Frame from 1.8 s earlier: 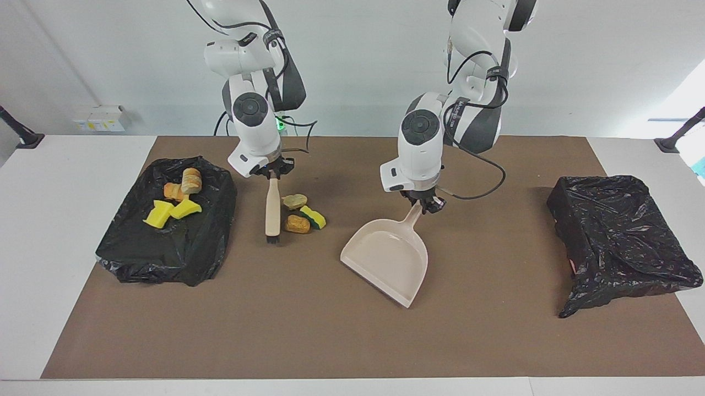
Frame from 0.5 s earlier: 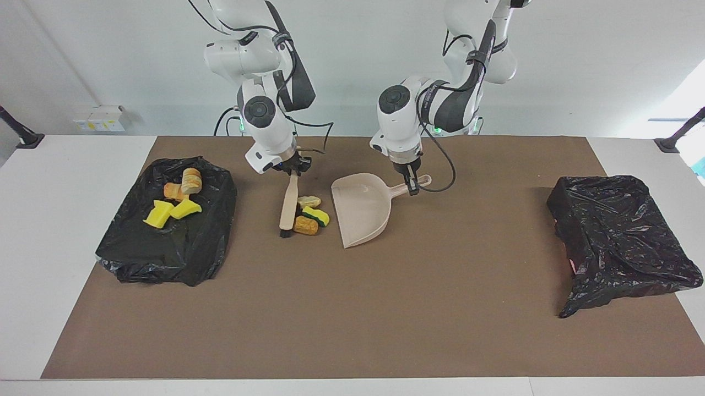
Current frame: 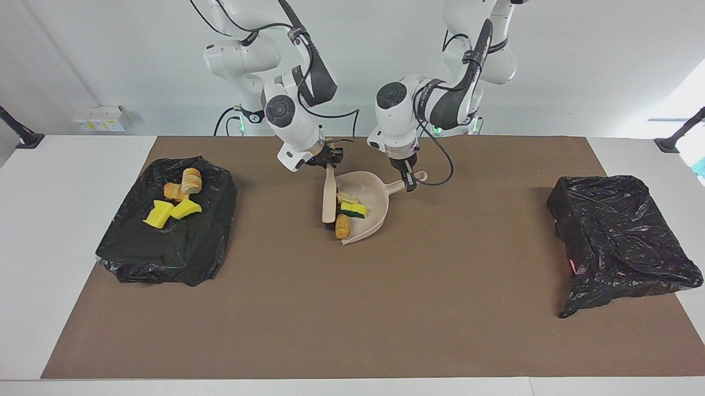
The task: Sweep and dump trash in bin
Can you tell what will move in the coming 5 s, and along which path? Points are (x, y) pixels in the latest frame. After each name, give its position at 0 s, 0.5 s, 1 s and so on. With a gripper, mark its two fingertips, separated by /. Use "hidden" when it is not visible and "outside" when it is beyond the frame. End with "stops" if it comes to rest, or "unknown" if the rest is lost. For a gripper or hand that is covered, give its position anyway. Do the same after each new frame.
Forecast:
beige hand brush: (329, 196) (348, 185) (328, 159) (325, 147) (350, 159) (358, 171) stops
beige dustpan: (363, 205) (363, 208) (381, 217) (419, 217) (477, 213) (537, 208) (591, 204) (631, 207) (649, 204) (661, 196) (670, 187)
yellow and green sponge: (354, 209) (373, 213) (392, 226) (431, 228) (491, 225) (550, 220) (607, 215) (647, 216) (652, 218) (643, 217) (640, 226)
orange-brown bread roll: (343, 227) (355, 231) (375, 242) (412, 246) (474, 245) (536, 240) (596, 236) (633, 237) (633, 240) (621, 240) (621, 239)
pale yellow food scrap: (348, 198) (369, 203) (389, 213) (428, 214) (485, 209) (543, 204) (597, 199) (637, 202) (632, 211) (608, 220) (615, 219)
robot's left gripper: (407, 183)/(410, 191) (410, 196)/(412, 203) (430, 206)/(433, 214) (474, 205)/(477, 214) (537, 201)/(542, 211) (598, 198)/(604, 207) (657, 186)/(665, 196) outside outside outside outside
robot's right gripper: (326, 167)/(334, 166) (346, 160)/(353, 158) (318, 128)/(327, 126) (319, 119)/(326, 118) (346, 133)/(354, 132) (354, 146)/(361, 146) (357, 150)/(364, 149) (351, 149)/(372, 147) (344, 137)/(371, 135) (319, 132)/(348, 131) (270, 133)/(302, 133)

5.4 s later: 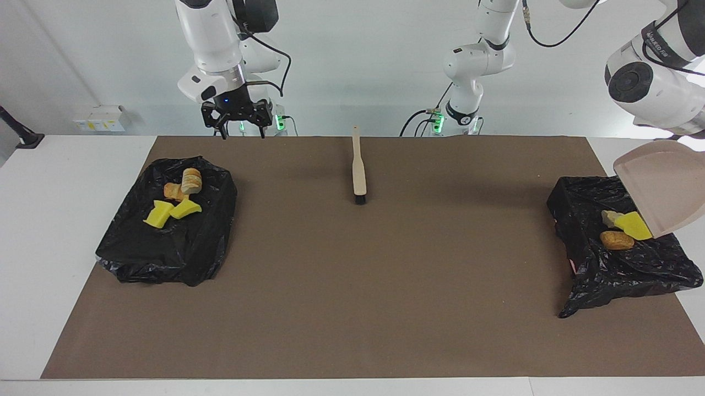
beige dustpan: (664, 185) (623, 191) (567, 205) (541, 224) (496, 239) (439, 242) (389, 254) (374, 261) (366, 267) stops
robot's left gripper: outside (695, 144)/(704, 153) (621, 159)/(632, 167) (570, 171)/(582, 177) (506, 183)/(518, 186) (442, 184)/(454, 187) (389, 199)/(400, 200) (368, 210)/(379, 210) (360, 218)/(381, 218) (407, 223)/(440, 219) (481, 214)/(518, 214)
robot's right gripper: (226, 137)/(262, 136) (179, 142)/(216, 143) (164, 148)/(203, 150) stops

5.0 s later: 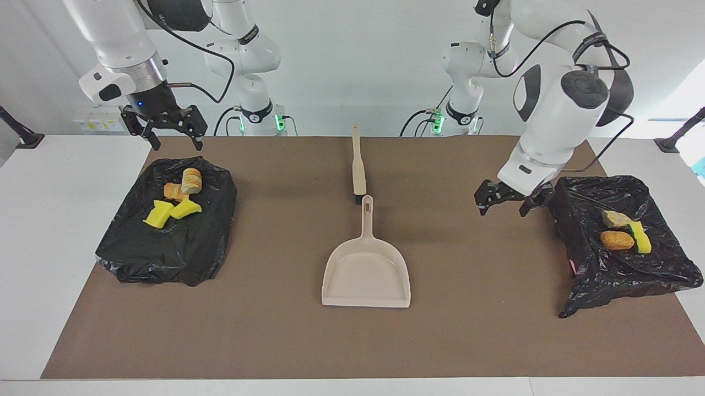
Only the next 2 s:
robot's left gripper: (482, 213)/(519, 214) (531, 187)/(570, 190) (537, 167)/(577, 169) (539, 151)/(578, 154) (540, 151)/(579, 154)

